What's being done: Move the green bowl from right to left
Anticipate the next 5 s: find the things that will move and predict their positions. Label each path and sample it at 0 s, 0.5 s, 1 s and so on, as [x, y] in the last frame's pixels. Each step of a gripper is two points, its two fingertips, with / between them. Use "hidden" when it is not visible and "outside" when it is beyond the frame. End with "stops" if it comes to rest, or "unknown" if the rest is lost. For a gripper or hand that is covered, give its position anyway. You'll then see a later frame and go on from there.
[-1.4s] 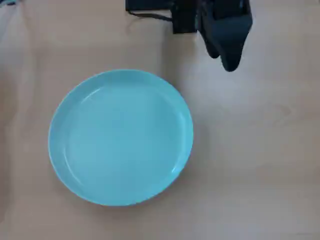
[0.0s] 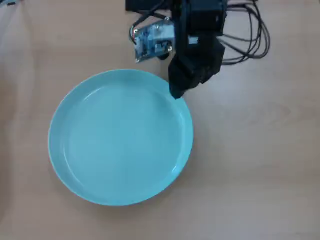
turquoise green shallow bowl: [121, 137] [121, 137] [121, 137] [121, 137] [121, 137] [121, 137] [142, 151] [169, 159] [220, 141] [271, 124] [298, 110]
black robot gripper: [176, 97]/[182, 85] [175, 105]/[184, 92] [175, 112]/[187, 99] [174, 120]/[189, 106] [176, 121]/[187, 108] [179, 121]/[186, 109] [197, 124]/[201, 113] [217, 121]/[220, 112] [249, 95]/[251, 85] [281, 70]/[283, 59] [296, 54]/[296, 42]

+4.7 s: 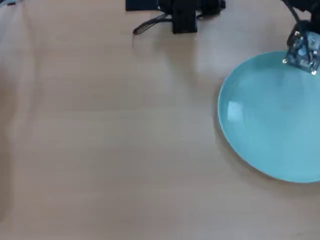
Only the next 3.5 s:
turquoise green shallow bowl: [291, 117] [302, 106] [304, 104] stops
black robot gripper: [294, 59]/[295, 48] [298, 50]/[297, 38] [300, 51]/[297, 36] outside outside [278, 99]/[273, 86] [221, 94]/[220, 87] [189, 90]/[189, 84]

